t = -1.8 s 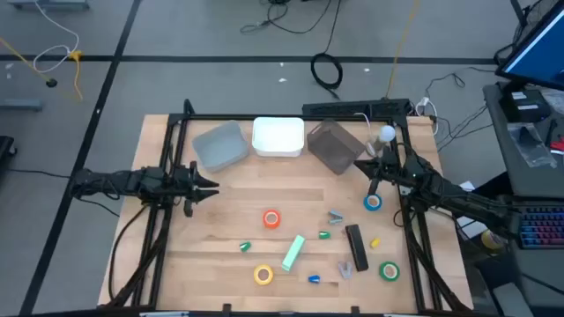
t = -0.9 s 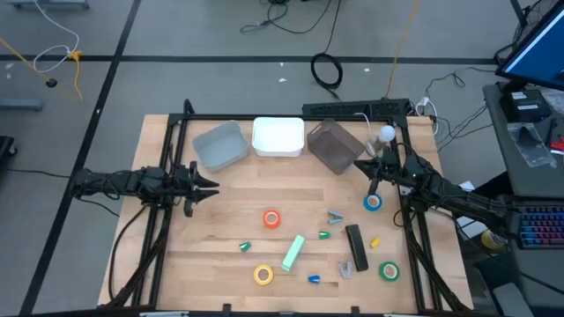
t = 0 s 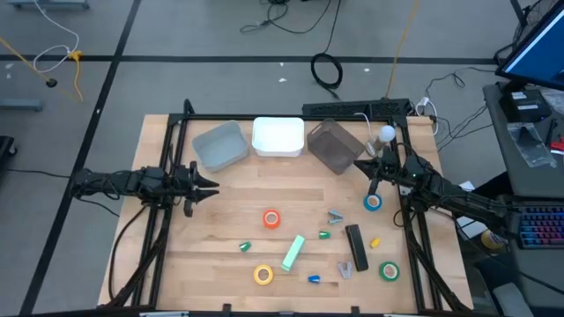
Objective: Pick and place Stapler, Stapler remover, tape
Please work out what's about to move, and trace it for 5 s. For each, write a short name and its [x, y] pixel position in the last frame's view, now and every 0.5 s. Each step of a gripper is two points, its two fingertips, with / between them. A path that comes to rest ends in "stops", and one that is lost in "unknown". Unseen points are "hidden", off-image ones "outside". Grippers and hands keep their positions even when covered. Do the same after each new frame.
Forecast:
robot's right gripper: [353, 163]/[353, 162] [353, 162]/[353, 162] [354, 158]/[354, 158] [359, 157]/[359, 157] [345, 188]/[345, 188] [362, 238]/[362, 238] [372, 252]/[372, 252] [375, 255]/[377, 255] [372, 254]/[380, 253] [360, 261]/[372, 261] [352, 254]/[363, 256]

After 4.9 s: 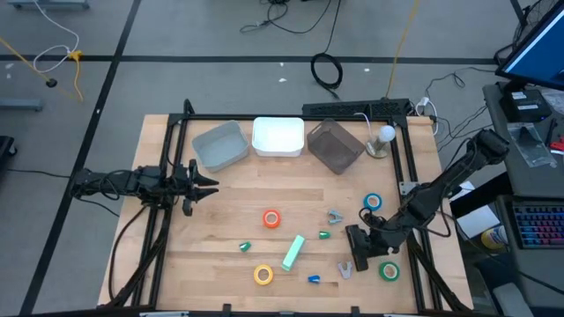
black stapler: [356, 247] [356, 247] [356, 247] [356, 247] [356, 247] [356, 247] [357, 247] [356, 243] [355, 236] [353, 228] [335, 207]
robot's left gripper: [219, 184]/[218, 190] [219, 183]/[219, 189] [219, 182]/[219, 189] [219, 182]/[219, 189] [219, 182]/[219, 189] [219, 182]/[219, 189] [219, 182]/[219, 189] [219, 183]/[219, 189] [219, 182]/[218, 188] [211, 170]/[210, 175] [218, 171]/[217, 177]
robot's right gripper: [352, 255]/[363, 257] [357, 249]/[369, 249] [351, 252]/[364, 249] [357, 250]/[371, 247] [356, 252]/[369, 249] [353, 256]/[366, 252] [351, 259]/[363, 254] [353, 256]/[364, 252] [356, 253]/[363, 251] [350, 234]/[356, 232] [335, 217]/[340, 213]

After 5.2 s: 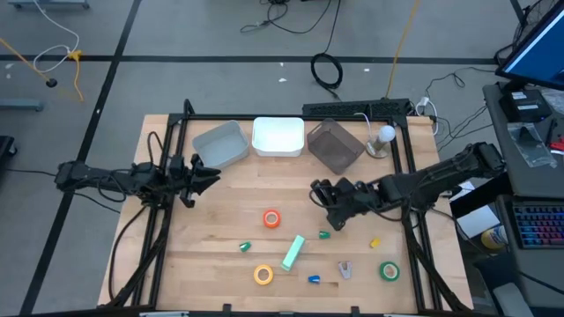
black stapler: [327, 198] [302, 184] [291, 177] [284, 170] [284, 166] [282, 165] stops
robot's left gripper: [222, 172]/[221, 178] [228, 173]/[228, 178] [244, 172]/[244, 176] [263, 172]/[264, 177] [264, 168]/[266, 174] [270, 165]/[272, 170] [270, 159]/[273, 165] [269, 155]/[273, 163] [271, 153]/[276, 161] stops
robot's right gripper: [330, 208]/[335, 203] [310, 194]/[313, 187] [292, 178]/[294, 170] [288, 176]/[290, 168] [288, 171]/[291, 164] [285, 173]/[288, 166] stops

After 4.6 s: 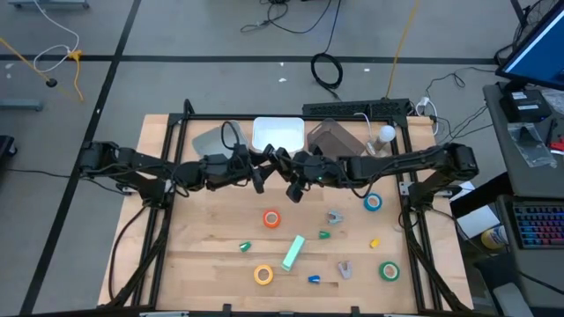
black stapler: [279, 164] [279, 162] [279, 161] [278, 159] [269, 154] [241, 145] [228, 138] [224, 139] [222, 143] [223, 146] [225, 147]
robot's left gripper: [274, 154]/[280, 163] [275, 153]/[277, 157] [275, 152]/[276, 154] [275, 153]/[276, 155] [266, 148]/[267, 150] [233, 138]/[234, 138] [223, 132]/[225, 132] [218, 127]/[220, 128] [221, 134]/[222, 136] [223, 138]/[224, 140] [226, 141]/[227, 143]
robot's right gripper: [282, 173]/[286, 166] [282, 171]/[285, 165] [280, 173]/[284, 165] [278, 178]/[284, 165] [283, 169]/[289, 157] stops

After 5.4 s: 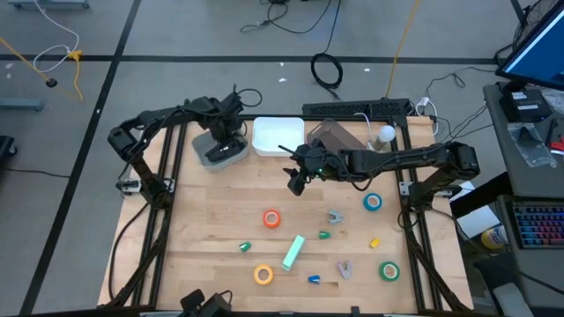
robot's left gripper: [226, 142]/[227, 143] [225, 140]/[228, 145] [228, 133]/[232, 138] [247, 161]/[250, 168] [261, 189]/[263, 197] [277, 218]/[279, 225] [294, 237]/[296, 241] [297, 243]/[300, 246] [304, 237]/[306, 239] [301, 234]/[309, 241] [300, 238]/[311, 246]
robot's right gripper: [284, 168]/[291, 158] [284, 168]/[291, 158] [287, 169]/[293, 159] [302, 166]/[307, 154] [328, 176]/[331, 164] [346, 180]/[347, 169] [352, 187]/[351, 176] stops

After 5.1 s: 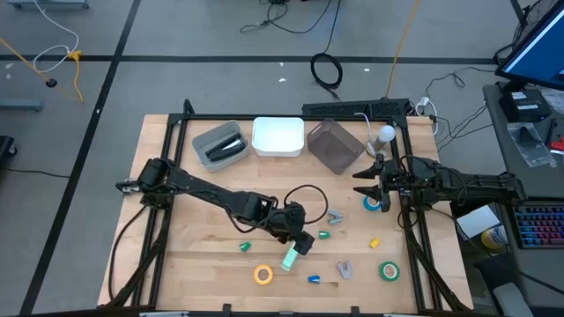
mint green stapler: [293, 253] [293, 253] [293, 253] [293, 253] [293, 252] [289, 248] [293, 250] [297, 240] [300, 229] [285, 192] [266, 148]
robot's left gripper: [299, 240]/[311, 248] [290, 247]/[303, 254] [288, 246]/[301, 253] [289, 249]/[302, 257] [291, 249]/[303, 258] [283, 246]/[294, 255] [291, 250]/[296, 254] [305, 255]/[310, 259] [304, 231]/[308, 236] [274, 186]/[279, 192] [264, 137]/[269, 144]

